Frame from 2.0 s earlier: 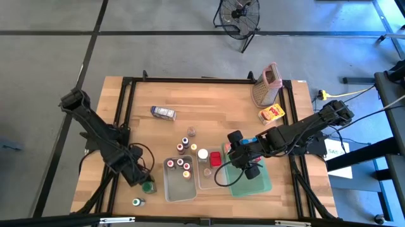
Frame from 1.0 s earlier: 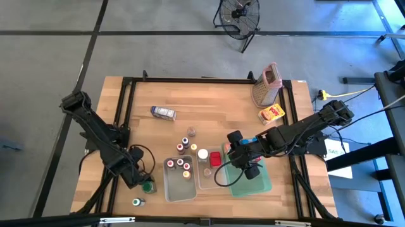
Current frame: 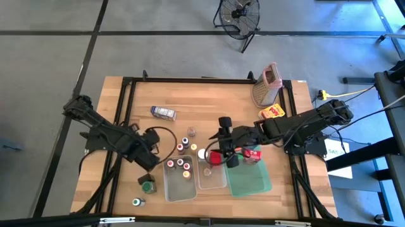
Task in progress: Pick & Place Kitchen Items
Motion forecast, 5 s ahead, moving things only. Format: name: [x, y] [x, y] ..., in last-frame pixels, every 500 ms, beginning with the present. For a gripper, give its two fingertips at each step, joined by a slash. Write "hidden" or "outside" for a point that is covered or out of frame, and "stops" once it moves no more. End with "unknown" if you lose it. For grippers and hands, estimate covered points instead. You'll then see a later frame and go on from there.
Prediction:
small brown packet: hidden hidden hidden hidden hidden hidden hidden [194, 139] [209, 137] [239, 135] [256, 143]
robot's left gripper: [148, 146]/[148, 146] [178, 144]/[178, 144] [194, 142]/[194, 142] [195, 141]/[195, 141] [195, 141]/[195, 141] [195, 141]/[195, 141] [195, 141]/[195, 141] [196, 139]/[197, 145] [191, 137]/[192, 145] [164, 125]/[165, 132] [149, 119]/[150, 126]
robot's right gripper: [211, 150]/[209, 139] [203, 146]/[201, 135] [199, 146]/[197, 135] [196, 144]/[194, 133] [195, 144]/[194, 137] [195, 140]/[194, 137] [195, 140]/[195, 140] [196, 139]/[196, 139] [215, 131]/[215, 131] [244, 135]/[244, 135] [262, 139]/[262, 138]

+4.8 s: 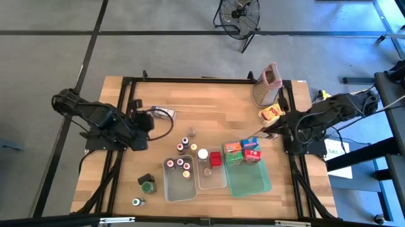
small brown packet: [260, 134] [251, 156] [238, 169] [223, 174] [212, 177] [204, 179] [202, 178] [201, 178] [201, 178] [207, 180] [208, 181]
robot's left gripper: [153, 120]/[154, 127] [156, 130]/[156, 136] [171, 144]/[170, 150] [174, 146]/[173, 151] [170, 158]/[168, 163] [161, 171]/[158, 175] [158, 174]/[154, 177] stops
robot's right gripper: [263, 132]/[263, 132] [255, 155]/[255, 155] [239, 167]/[239, 166] [227, 170]/[227, 169] [212, 178]/[212, 178] [206, 173]/[206, 173] [207, 175]/[207, 175] [204, 174]/[204, 174] stops

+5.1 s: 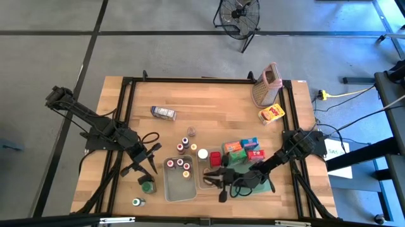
robot's left gripper: [157, 175]/[153, 178] [157, 175]/[153, 178] [157, 174]/[153, 177] [160, 163]/[156, 167] [170, 140]/[166, 150] [151, 113]/[149, 122] [154, 105]/[152, 113] [155, 96]/[154, 106] [155, 97]/[154, 108] [155, 102]/[153, 115] [159, 104]/[157, 117]
robot's right gripper: [203, 177]/[204, 174] [200, 181]/[200, 178] [200, 179]/[201, 176] [203, 178]/[204, 174] [207, 169]/[211, 157] [212, 159]/[216, 148] [211, 156]/[215, 145] [211, 156]/[215, 146] [211, 156]/[215, 145] [211, 156]/[215, 146] [211, 160]/[213, 149]

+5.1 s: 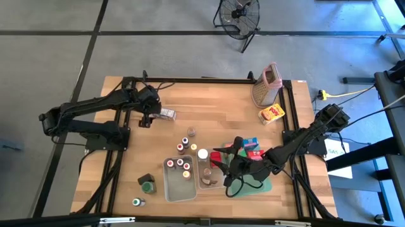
blue and white carton: [163, 113] [163, 113] [163, 113] [163, 113] [163, 113] [163, 112] [162, 109] [163, 105] [174, 115] [187, 124] [193, 126]
robot's left gripper: [158, 105]/[156, 118] [158, 104]/[156, 117] [160, 106]/[158, 119] [159, 106]/[158, 118] [159, 106]/[158, 118] [158, 107]/[158, 114] [159, 109]/[158, 113] [156, 103]/[156, 107] [167, 113]/[166, 118] [179, 123]/[178, 127] [184, 122]/[183, 126]
robot's right gripper: [211, 160]/[213, 149] [211, 160]/[213, 149] [211, 160]/[214, 149] [211, 160]/[214, 149] [211, 160]/[214, 149] [211, 164]/[212, 153] [211, 164]/[212, 153] [212, 151]/[217, 140] [205, 146]/[210, 130] [201, 140]/[204, 124] [194, 133]/[197, 117]

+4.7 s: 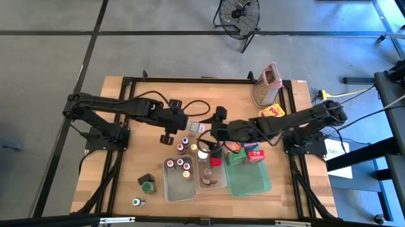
blue and white carton: [191, 125] [194, 127] [196, 127] [196, 126] [196, 126] [196, 127] [196, 127] [197, 128] [192, 142] [188, 147] [186, 146]
robot's left gripper: [183, 123]/[182, 127] [185, 123]/[185, 127] [189, 123]/[188, 128] [190, 124]/[189, 128] [190, 125]/[189, 129] [191, 125]/[189, 129] [192, 121]/[190, 128] [174, 114]/[173, 124] [172, 122]/[172, 131] [173, 133]/[170, 143] [168, 132]/[167, 142]
robot's right gripper: [197, 138]/[200, 122] [194, 132]/[197, 117] [192, 133]/[194, 119] [192, 134]/[194, 119] [193, 133]/[195, 122] [194, 131]/[195, 125] [194, 131]/[195, 126] [198, 133]/[199, 127] [195, 146]/[195, 139] [187, 151]/[187, 143] [185, 151]/[184, 143]

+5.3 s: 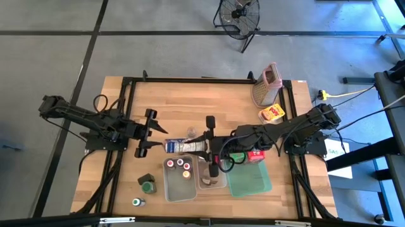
blue and white carton: [185, 146] [184, 144] [179, 141] [178, 140] [177, 135] [176, 133] [175, 132] [178, 131] stops
robot's left gripper: [168, 134]/[165, 144] [169, 130]/[166, 146] [174, 130]/[170, 146] [172, 127]/[170, 145] [172, 128]/[170, 146] [171, 127]/[169, 142] [172, 126]/[171, 136] [175, 127]/[174, 133] [183, 128]/[182, 133] stops
robot's right gripper: [185, 151]/[184, 143] [184, 149]/[184, 142] [179, 147]/[179, 139] [178, 146]/[178, 139] [177, 140]/[177, 133] [177, 138]/[177, 130] [174, 137]/[174, 130] [177, 137]/[180, 124] [185, 144]/[188, 131] [185, 142]/[189, 129] [184, 146]/[187, 131]

